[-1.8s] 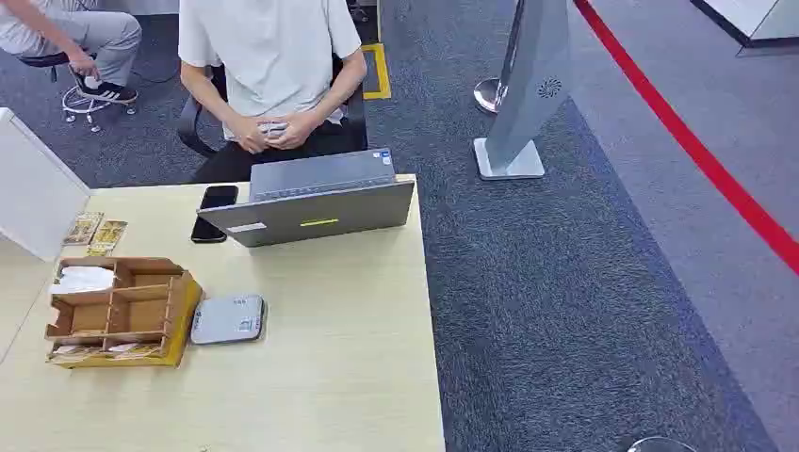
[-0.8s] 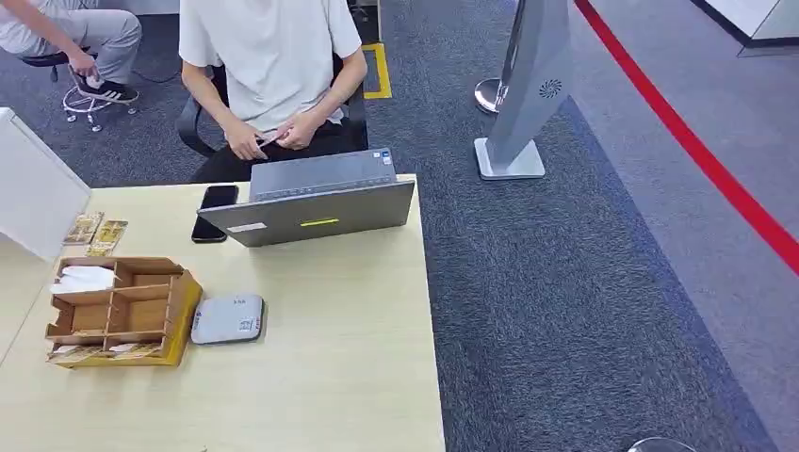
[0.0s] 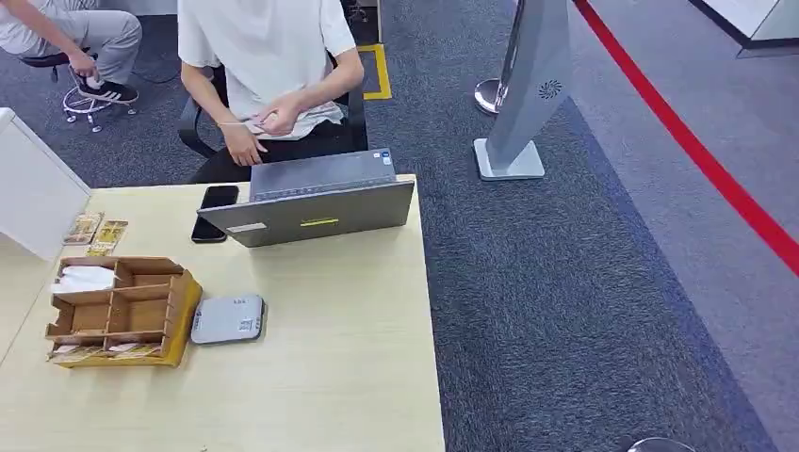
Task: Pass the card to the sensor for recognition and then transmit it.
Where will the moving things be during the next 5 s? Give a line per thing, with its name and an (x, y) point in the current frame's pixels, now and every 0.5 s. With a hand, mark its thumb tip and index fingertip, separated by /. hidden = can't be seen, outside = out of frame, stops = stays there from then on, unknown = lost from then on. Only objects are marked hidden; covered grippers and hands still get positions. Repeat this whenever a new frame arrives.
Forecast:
white card: (248, 122) (169, 166) (89, 193) (41, 195) hidden hidden (55, 206) (116, 228) (156, 243) (212, 270) (225, 300)
robot hand: outside outside outside outside outside outside (54, 203)/(49, 193) (119, 227)/(117, 219) (160, 245)/(159, 236) (216, 270)/(216, 260) (231, 300)/(232, 288)
human hand on the left: (265, 150)/(260, 164) (256, 154)/(250, 168) (250, 155)/(245, 170) (248, 154)/(245, 169) (248, 154)/(244, 168) (246, 154)/(243, 166) (254, 141)/(252, 154) (270, 118)/(267, 136) stops
human hand on the right: (257, 119)/(261, 127) (180, 155)/(187, 164) (101, 178)/(111, 191) (58, 178)/(69, 198) (91, 167)/(100, 187) (150, 141)/(156, 154) (213, 121)/(219, 133) (254, 112)/(263, 125) stops
background person's hand: (97, 71)/(95, 81) (94, 73)/(90, 83) (93, 74)/(88, 83) (94, 74)/(90, 82) (93, 73)/(89, 82) (93, 73)/(88, 82) (91, 73)/(87, 83) (90, 75)/(86, 85) (90, 74)/(86, 84) (96, 71)/(92, 80) (111, 60)/(105, 66)

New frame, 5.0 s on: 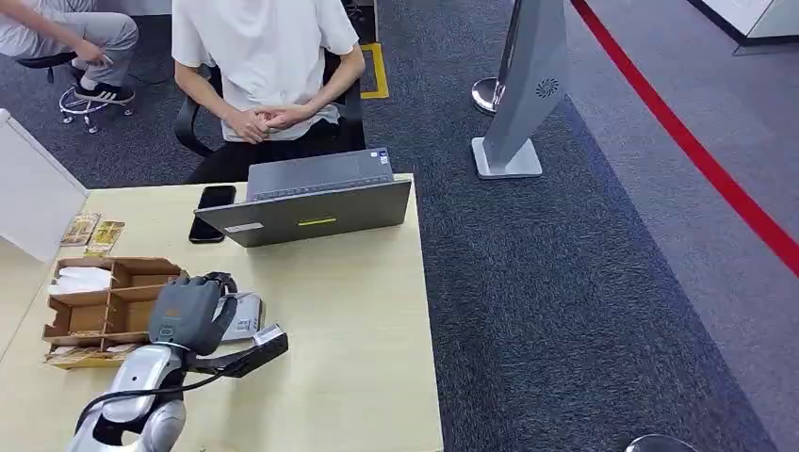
white card: (225, 300) (224, 305) (221, 310) (218, 312) (211, 287) (205, 242) (164, 226) (121, 181) (179, 161) (236, 142) (273, 129)
robot hand: (231, 300)/(232, 288) (227, 306)/(229, 296) (225, 311)/(227, 300) (221, 313)/(223, 301) (219, 288)/(220, 277) (200, 248)/(197, 241) (167, 234)/(164, 225) (124, 184)/(119, 175) (147, 224)/(121, 194) (171, 265)/(123, 214) (179, 331)/(124, 267)
human hand on the left: (270, 119)/(267, 136) (269, 120)/(266, 137) (268, 120)/(266, 137) (269, 121)/(267, 138) (264, 135)/(262, 151) (260, 145)/(257, 160) (253, 150)/(251, 164) (253, 151)/(250, 165) (263, 142)/(259, 154) (272, 133)/(269, 144) (278, 127)/(276, 138)
human hand on the right: (253, 111)/(262, 124) (254, 112)/(262, 124) (255, 113)/(262, 126) (255, 114)/(262, 127) (247, 118)/(251, 133) (221, 125)/(210, 154) (174, 140)/(175, 180) (129, 170)/(132, 180) (187, 151)/(188, 163) (246, 131)/(245, 145) (276, 118)/(279, 140)

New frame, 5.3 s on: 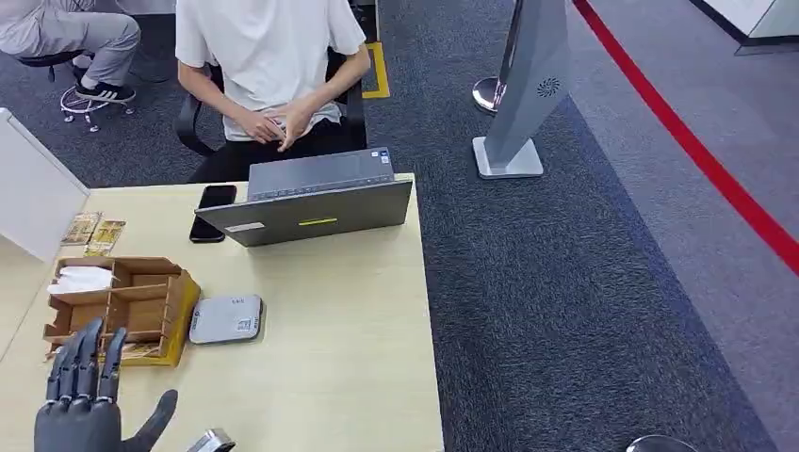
robot hand: (171, 392)/(122, 330) (156, 421)/(104, 356) (141, 423)/(89, 362) (141, 419)/(103, 357) (141, 411)/(111, 349) (135, 404)/(108, 341) (100, 408)/(70, 345) (92, 400)/(60, 338) (120, 372)/(87, 311) (156, 347)/(125, 287) (163, 343)/(132, 286)

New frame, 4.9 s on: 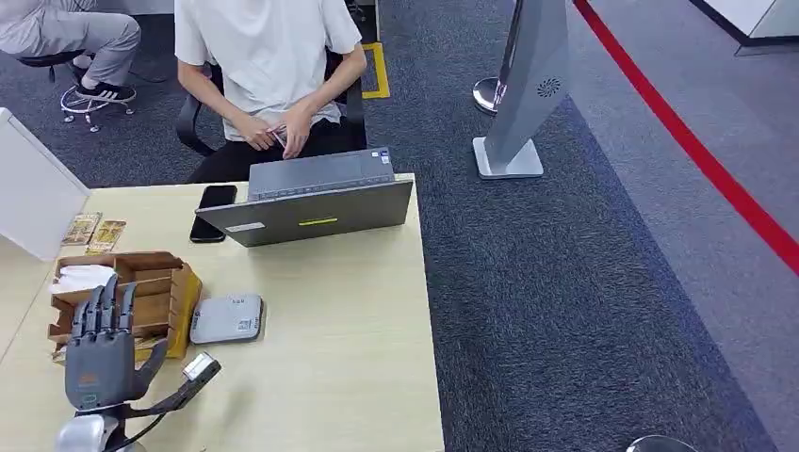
white card: (280, 139) (280, 139) (280, 139) (280, 139) (280, 139) (280, 139) (280, 139) (274, 142) (264, 150) (260, 151) (252, 155)
gold patterned card: (137, 343) (137, 343) (137, 343) (137, 343) (137, 343) (137, 343) (137, 345) (136, 344) (135, 335) (117, 280) (76, 168)
robot hand: (164, 341)/(131, 285) (161, 351)/(133, 291) (159, 364)/(130, 303) (159, 367)/(131, 306) (159, 366)/(131, 305) (144, 357)/(134, 333) (139, 352)/(135, 342) (134, 351)/(131, 341) (122, 348)/(121, 338) (96, 302)/(98, 291) (57, 186)/(58, 174)
human hand on the left: (275, 130)/(272, 144) (275, 130)/(272, 144) (275, 130)/(272, 144) (275, 130)/(272, 144) (275, 130)/(272, 144) (275, 130)/(272, 144) (275, 130)/(272, 144) (270, 132)/(265, 147) (260, 143)/(254, 154) (259, 145)/(253, 154) (251, 149)/(244, 159)
human hand on the right: (272, 127)/(286, 157) (272, 127)/(286, 157) (272, 127)/(286, 157) (272, 127)/(286, 157) (272, 127)/(286, 157) (272, 127)/(286, 157) (272, 127)/(286, 157) (261, 124)/(270, 152) (220, 127)/(218, 153) (158, 132)/(148, 171) (85, 106)/(81, 161)

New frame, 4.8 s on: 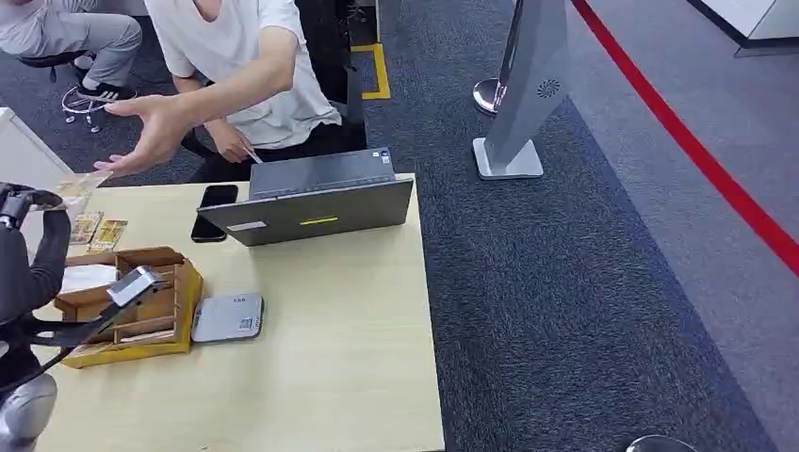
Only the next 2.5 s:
gold patterned card: (77, 190) (72, 125) (115, 185) (147, 235) (142, 244) (139, 250)
robot hand: (55, 210)/(56, 200) (62, 137)/(61, 124) (93, 159)/(63, 108) (117, 176)/(65, 95) outside outside
human hand on the right: (106, 107)/(95, 165) (44, 104)/(54, 155) (100, 171)/(99, 205) (143, 227)/(136, 246) (136, 236)/(139, 248) (132, 242)/(140, 250)

